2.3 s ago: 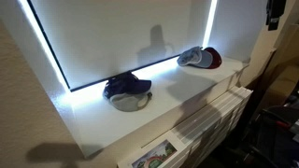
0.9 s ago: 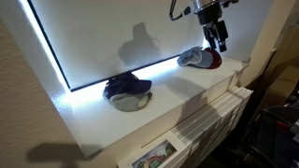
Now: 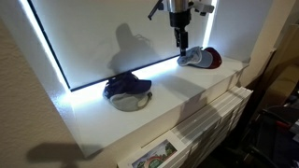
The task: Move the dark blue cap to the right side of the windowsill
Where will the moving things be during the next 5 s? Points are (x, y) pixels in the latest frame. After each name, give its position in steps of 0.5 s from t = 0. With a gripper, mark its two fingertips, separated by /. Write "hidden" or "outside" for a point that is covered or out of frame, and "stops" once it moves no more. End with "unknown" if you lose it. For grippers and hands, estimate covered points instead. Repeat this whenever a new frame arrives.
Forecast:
robot gripper: (183, 56)/(179, 47) (174, 64)/(169, 56) (165, 72)/(159, 64) (155, 78)/(149, 70) (145, 78)/(140, 70) (142, 79)/(137, 73) (140, 81)/(134, 77) (137, 82)/(132, 78) (133, 82)/(131, 80) (131, 82)/(130, 80) (133, 77)/(132, 75)

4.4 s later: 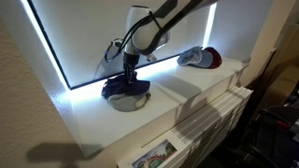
dark blue cap: (125, 87) (128, 83) (133, 77) (150, 59) (179, 57) (208, 38) (228, 16) (226, 12) (201, 26) (196, 40) (209, 38)
grey cap: (128, 99) (130, 96) (133, 90) (149, 77) (174, 73) (198, 57) (209, 61) (208, 72) stops
robot gripper: (131, 83)/(129, 81) (133, 78)/(132, 76) (135, 71)/(134, 69) (146, 54)/(145, 52) (173, 50)/(171, 48) (203, 29)/(201, 27) outside outside (195, 21)/(192, 19) (197, 30)/(195, 28) (207, 27)/(205, 25)

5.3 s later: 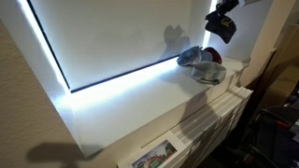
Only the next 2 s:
dark blue cap: (221, 26) (232, 13) (240, 2) (221, 9) (200, 56)
robot gripper: (219, 14)/(216, 12) (226, 2)/(223, 1) outside outside (210, 7)/(208, 1)

